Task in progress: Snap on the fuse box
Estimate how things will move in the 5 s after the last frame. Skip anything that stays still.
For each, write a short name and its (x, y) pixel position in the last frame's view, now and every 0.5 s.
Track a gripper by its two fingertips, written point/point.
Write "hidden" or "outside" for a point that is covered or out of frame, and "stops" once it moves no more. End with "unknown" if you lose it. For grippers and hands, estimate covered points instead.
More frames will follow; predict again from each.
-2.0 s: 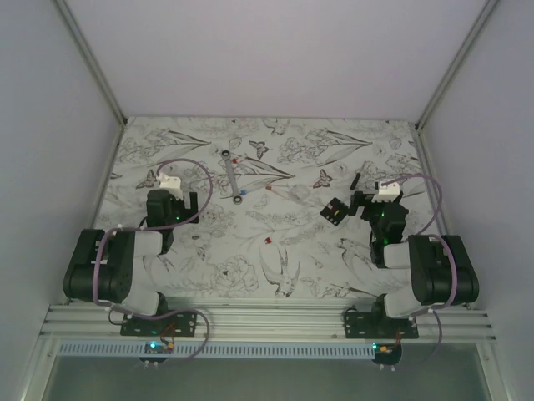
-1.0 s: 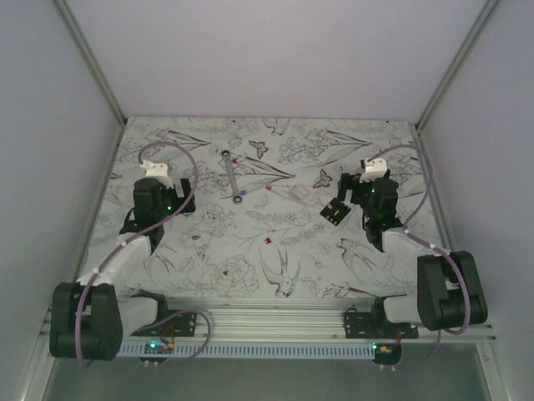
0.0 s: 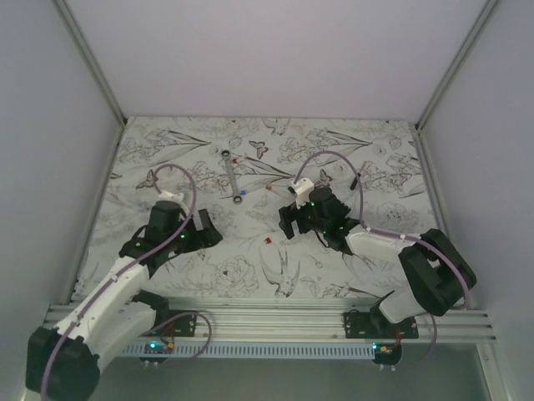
robot's left gripper: (197, 242)/(221, 236) (201, 246)/(226, 241) (206, 247)/(231, 244) (208, 248)/(233, 244) (213, 244)/(236, 239) (226, 245)/(247, 246) (255, 239)/(269, 248) (265, 237)/(274, 245) stops
robot's right gripper: (280, 225)/(300, 211) (270, 234)/(280, 225) (268, 239)/(271, 236) (266, 239)/(268, 238) (266, 237)/(266, 237) (266, 236)/(266, 236) (289, 230)/(305, 223) (300, 236)/(325, 229) stops

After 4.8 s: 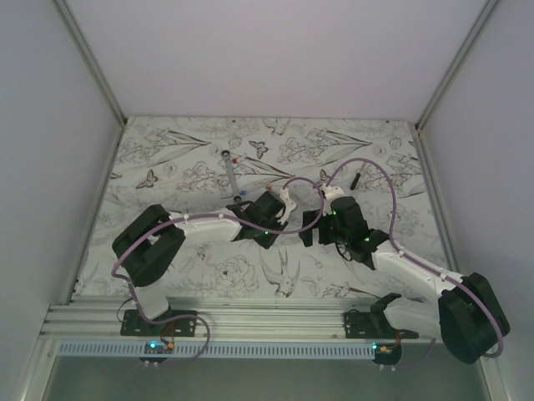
robot's left gripper: (268, 238)/(273, 243) (268, 239)/(273, 244) (266, 240)/(270, 243) (266, 212)/(271, 213) (258, 207)/(263, 206) (258, 205)/(263, 203) (258, 206)/(263, 204) (259, 206)/(264, 204) (256, 206)/(264, 204) (240, 195)/(254, 201) (254, 216)/(260, 223)
robot's right gripper: (300, 233)/(325, 227) (300, 234)/(325, 227) (298, 234)/(322, 227) (284, 228)/(303, 219) (267, 221)/(276, 214) (259, 216)/(264, 211) (260, 213)/(262, 212) (261, 212)/(261, 212) (259, 213)/(259, 213) (263, 218)/(263, 218) (266, 226)/(266, 226)

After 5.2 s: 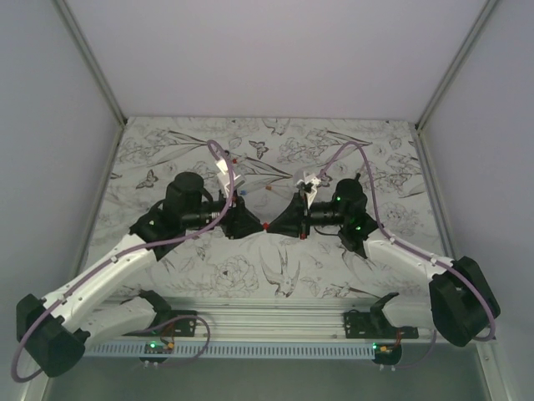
red blade fuse: (265, 226) (267, 226) (267, 226) (250, 217) (243, 216) (242, 217) (241, 218) (242, 222) (243, 224) hidden hidden
black fuse box: hidden hidden hidden (335, 211) (335, 211) (329, 213) (311, 221) (286, 233) (269, 242) stops
robot's left gripper: (260, 222)/(264, 227) (265, 227)/(266, 228) (265, 227)/(266, 228) (249, 217)/(250, 218) (241, 217)/(242, 218) (240, 217)/(242, 218) (239, 219)/(241, 219) (239, 221)/(240, 221) (247, 230)/(249, 230) (265, 229)/(267, 230) (269, 232)/(270, 233)
robot's right gripper: (267, 229)/(267, 229) (267, 231)/(267, 231) (268, 232)/(268, 230) (295, 201)/(302, 196) (332, 192)/(346, 196) (331, 199)/(343, 203) (307, 213)/(317, 214) (269, 231)/(277, 228) (267, 222)/(280, 217) (302, 215)/(326, 214) (319, 207)/(345, 210)

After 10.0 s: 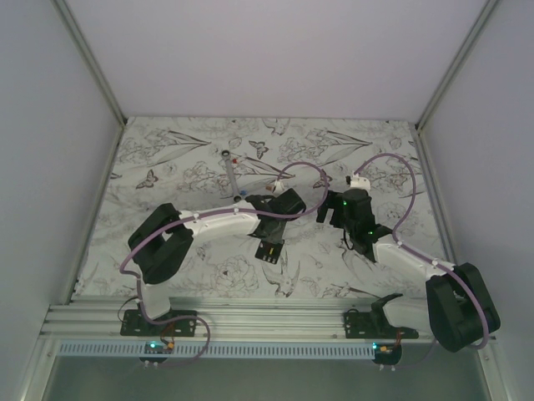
black fuse box: (270, 250) (270, 250) (271, 249) (270, 246) (262, 249) (248, 255) stops
robot's left gripper: (271, 239)/(272, 240) (271, 240)/(272, 240) (270, 240)/(272, 241) (272, 236)/(274, 237) (256, 244)/(258, 244) (247, 245)/(248, 246) (247, 245)/(249, 246) (243, 239)/(251, 241) (242, 243)/(247, 244) (243, 247)/(246, 248) (245, 248)/(246, 248)

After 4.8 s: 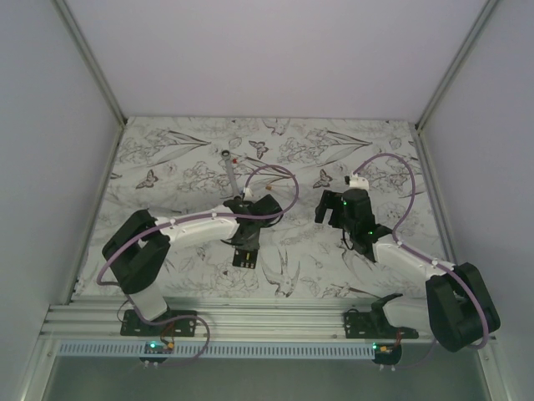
blue blade fuse: hidden hidden hidden hidden hidden (243, 192) (244, 193) (246, 195) (248, 199) (250, 207) hidden
robot's left gripper: (245, 248)/(246, 248) (245, 249)/(246, 249) (244, 249)/(249, 249) (243, 234)/(261, 236) (241, 203)/(259, 206) (242, 189)/(254, 192) (245, 192)/(252, 194) (245, 195)/(251, 197) (245, 196)/(251, 198) (251, 212)/(256, 213) (252, 214)/(258, 213)
robot's right gripper: (317, 209)/(343, 213) (317, 209)/(343, 213) (316, 209)/(342, 213) (316, 209)/(341, 212) (315, 210)/(341, 213) (315, 212)/(341, 215) (315, 213)/(340, 216) (314, 213)/(340, 216) (314, 213)/(340, 216) (313, 213)/(339, 215) (296, 215)/(318, 215)

